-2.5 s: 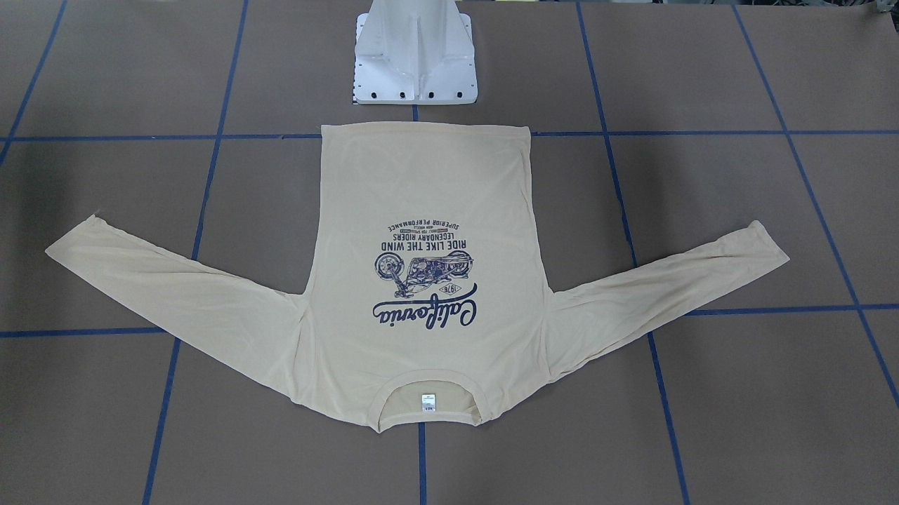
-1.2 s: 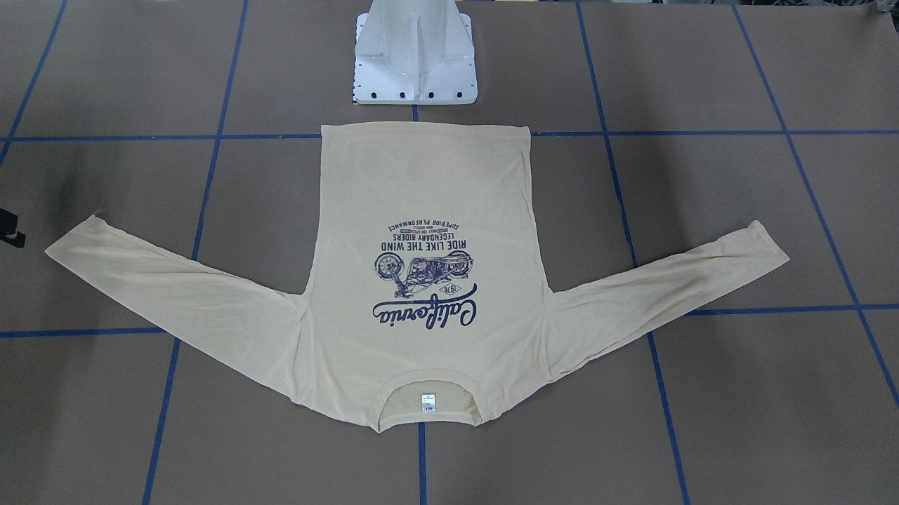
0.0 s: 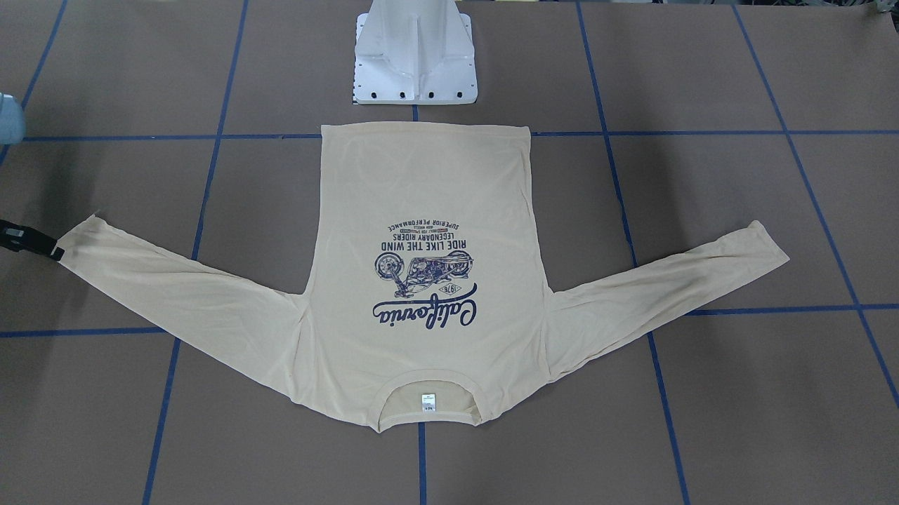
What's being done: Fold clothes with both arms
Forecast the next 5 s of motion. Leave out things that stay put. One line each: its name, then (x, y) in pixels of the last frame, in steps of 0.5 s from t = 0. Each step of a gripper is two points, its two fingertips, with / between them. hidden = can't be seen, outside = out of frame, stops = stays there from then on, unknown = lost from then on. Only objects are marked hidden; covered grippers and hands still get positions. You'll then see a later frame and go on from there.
cream long-sleeve printed shirt: (420, 282) (420, 282) (420, 282) (422, 282) (432, 283) (441, 283) (449, 283) (454, 280) (459, 277) stops
robot's left gripper: outside outside outside outside outside outside outside outside outside/(888, 223) (859, 265)/(815, 254) (820, 264)/(780, 255)
robot's right gripper: (61, 256)/(22, 248) (61, 261)/(28, 252) (68, 260)/(37, 251) (64, 257)/(49, 253) (69, 250)/(68, 249) (201, 283)/(200, 283) (419, 314)/(418, 314) (542, 316)/(539, 315) (609, 317)/(570, 311) (517, 312)/(464, 303) (300, 321)/(262, 303)

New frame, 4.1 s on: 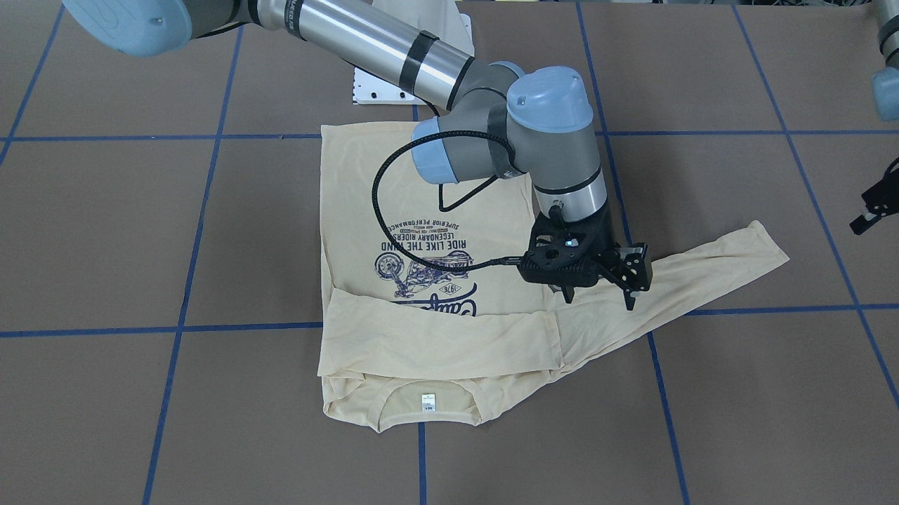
robot's left gripper: outside/(858, 231) (844, 266)/(800, 255) (815, 264)/(777, 256) (804, 262)/(777, 257) (804, 260)/(779, 256) (801, 260)/(777, 256) (797, 259)/(775, 256) (792, 259)/(776, 256) (789, 259)/(779, 257) stops
robot's right gripper: (623, 308)/(571, 303) (463, 315)/(413, 304) (261, 323)/(226, 303) (190, 328)/(161, 305) (184, 330)/(155, 307) stops

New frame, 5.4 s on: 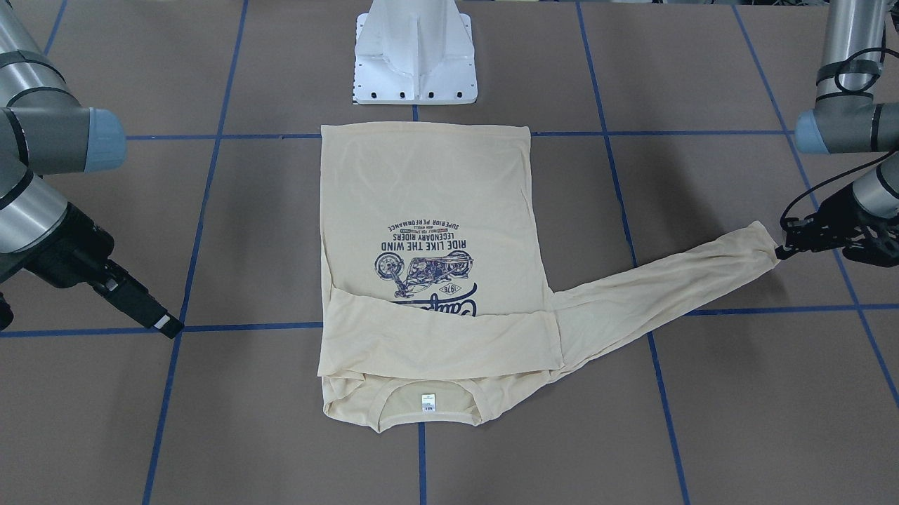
cream long-sleeve printed shirt: (461, 276) (456, 277) (449, 277) (438, 276) stops
robot's left gripper: (777, 256)/(777, 256) (750, 259)/(750, 259) (596, 274)/(595, 274) (425, 279)/(425, 279) (352, 282)/(352, 282) (328, 288)/(327, 288) (340, 280)/(312, 287) (448, 238)/(412, 240) (513, 226)/(480, 224) (522, 230)/(490, 230) (523, 231)/(491, 231)
robot's right gripper: (178, 332)/(150, 307) (129, 344)/(106, 316) (78, 347)/(49, 323) (67, 352)/(37, 328) (65, 355)/(35, 330) (66, 356)/(36, 331) (75, 352)/(48, 326) (212, 274)/(183, 255) (336, 155)/(306, 142) (344, 128)/(314, 115) (342, 130)/(314, 116)

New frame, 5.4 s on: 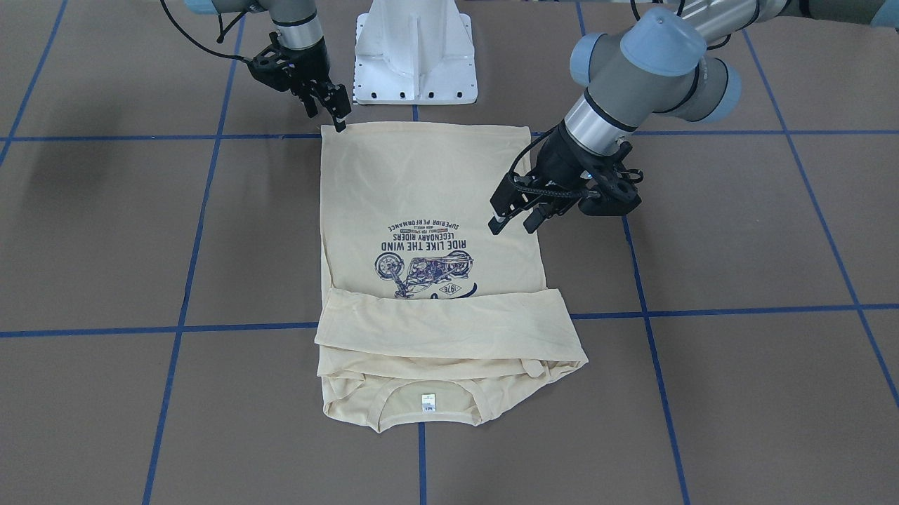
robot's left gripper: (525, 231)/(493, 232) (530, 232)/(497, 232) (531, 231)/(499, 232) (538, 228)/(507, 230) (545, 165)/(518, 168) (536, 120)/(513, 125) (532, 116)/(512, 120) (535, 120)/(515, 125) (537, 124)/(518, 129) (536, 127)/(521, 131) (525, 130)/(525, 130)

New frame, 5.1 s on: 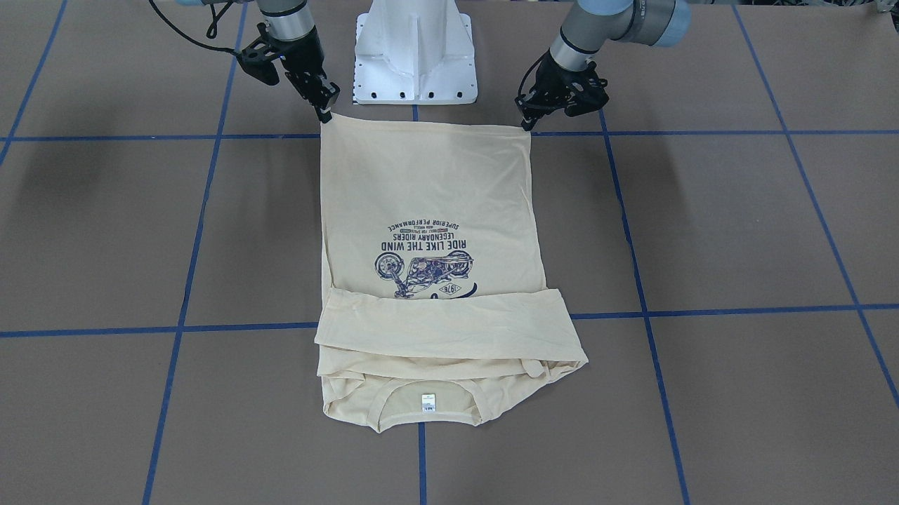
cream long-sleeve printed shirt: (434, 275) (434, 275) (434, 274) (434, 272) (434, 269) (433, 261) (431, 253) (436, 288) (439, 308) (440, 315) (444, 323)
robot's left gripper: (524, 130)/(524, 130) (529, 131)/(521, 133) (528, 131)/(512, 135) (519, 131)/(518, 131) (511, 106)/(510, 106) (501, 80)/(500, 80) (509, 101)/(509, 101) (550, 179)/(550, 179) (572, 254)/(572, 254) (593, 320)/(592, 320) (604, 353)/(603, 353)
robot's right gripper: (327, 122)/(326, 122) (327, 122)/(326, 122) (327, 122)/(326, 122) (328, 120)/(327, 120) (323, 115)/(323, 115) (316, 103)/(315, 102) (317, 127)/(316, 126) (297, 222)/(296, 221) (288, 298)/(287, 298) (303, 355)/(302, 355) (306, 368)/(305, 367)

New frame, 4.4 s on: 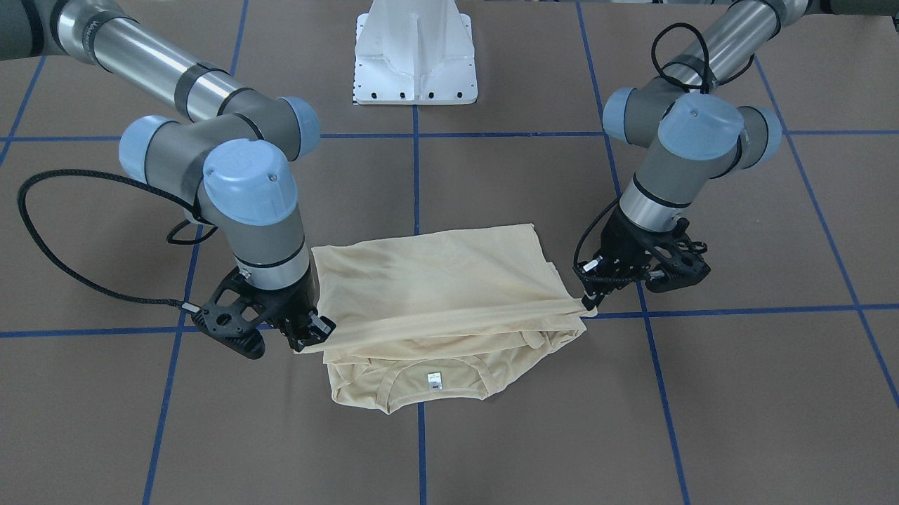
cream long-sleeve printed shirt: (440, 313) (444, 322) (444, 323) (445, 323) (445, 323) (445, 323) (445, 323) (445, 323) (439, 315) (415, 280) (381, 220)
robot's left gripper: (588, 306)/(587, 307) (604, 350)/(603, 351) (599, 357)/(597, 357) (600, 356)/(586, 360) (601, 330)/(586, 332) (611, 307)/(596, 309) (612, 307)/(598, 309) (613, 307)/(598, 309) (611, 306)/(597, 308) (596, 284)/(582, 285) (565, 248)/(551, 247)
robot's right gripper: (301, 346)/(299, 345) (307, 367)/(306, 367) (306, 369)/(305, 368) (323, 373)/(298, 362) (338, 327)/(303, 308) (340, 279)/(308, 261) (340, 270)/(308, 254) (341, 267)/(319, 254) (327, 259)/(327, 259) (319, 188)/(318, 187) (325, 106)/(324, 105)

